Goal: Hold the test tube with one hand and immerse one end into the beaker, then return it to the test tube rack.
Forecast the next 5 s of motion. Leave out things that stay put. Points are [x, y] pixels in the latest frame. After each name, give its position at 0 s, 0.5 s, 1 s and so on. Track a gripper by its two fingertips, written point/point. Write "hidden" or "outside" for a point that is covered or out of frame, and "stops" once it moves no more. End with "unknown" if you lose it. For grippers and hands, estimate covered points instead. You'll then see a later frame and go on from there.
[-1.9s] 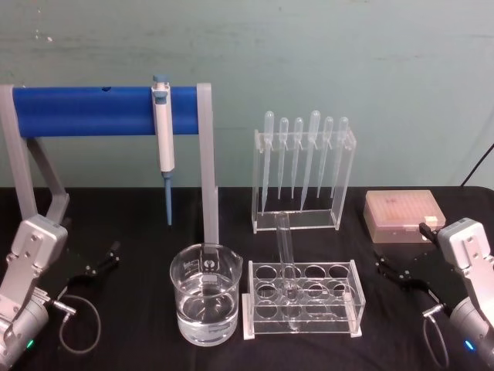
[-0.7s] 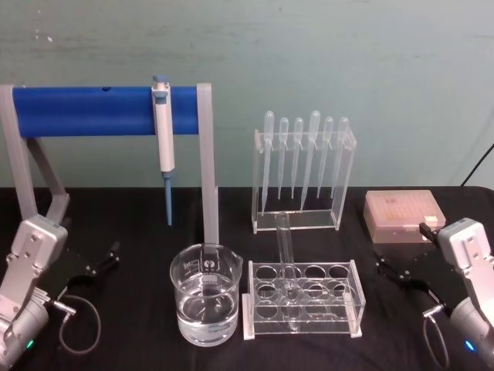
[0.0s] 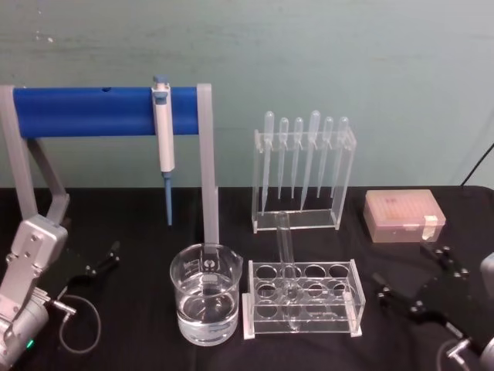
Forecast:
clear glass test tube: [288, 271] [288, 271] [288, 271] [289, 269] [292, 260] [295, 251] [296, 242] [298, 233] [299, 223] [299, 223] [293, 222]
robot's right gripper: [378, 279]/[422, 248] [297, 273]/[336, 238] [263, 251]/[299, 223] [261, 241]/[287, 222] [274, 232]/[283, 225] [278, 216]/[287, 209] [282, 188]/[292, 180] stops

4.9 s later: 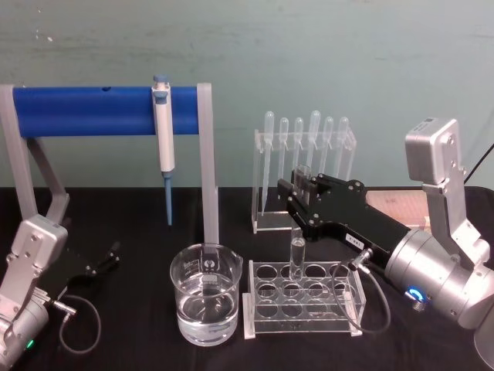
clear glass test tube: [299, 223] [267, 217] [234, 212] [201, 206] [200, 245] [201, 257] stops
robot's right gripper: [283, 187]/[293, 179] [282, 186]/[292, 179] [236, 168]/[247, 159] [179, 173]/[190, 165] [181, 212]/[191, 204] [181, 226]/[190, 218] stops

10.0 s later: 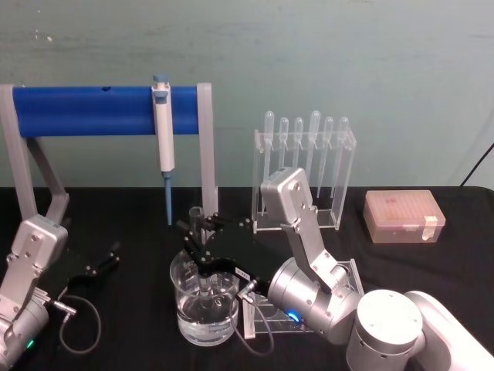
clear glass test tube: [201, 260] [201, 260] [201, 260] [201, 260] [201, 260] [201, 260] [201, 260] [201, 258] [200, 248] [198, 224] [197, 191]
robot's right gripper: [182, 227]/[192, 219] [182, 227]/[192, 219] [182, 227]/[192, 219] [182, 227]/[192, 219] [182, 227]/[192, 219] [182, 227]/[192, 219] [182, 227]/[192, 219] [182, 227]/[192, 219] [179, 215]/[189, 207] [176, 186]/[187, 177] [177, 151]/[189, 142]

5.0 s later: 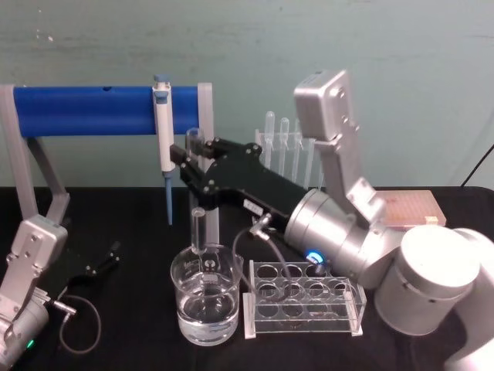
clear glass test tube: [197, 191] [252, 194] [295, 225] [303, 236] [298, 243] [298, 252] [299, 262] [297, 268] [292, 270] stops
robot's right gripper: [177, 151]/[189, 142] [237, 152]/[248, 144] [278, 186]/[289, 179] [288, 199]/[299, 192] [284, 206]/[295, 200] [284, 218]/[294, 212] [285, 227]/[296, 221] [284, 233]/[295, 227] [277, 239]/[296, 227] [270, 241]/[309, 215] [307, 195]/[358, 172]

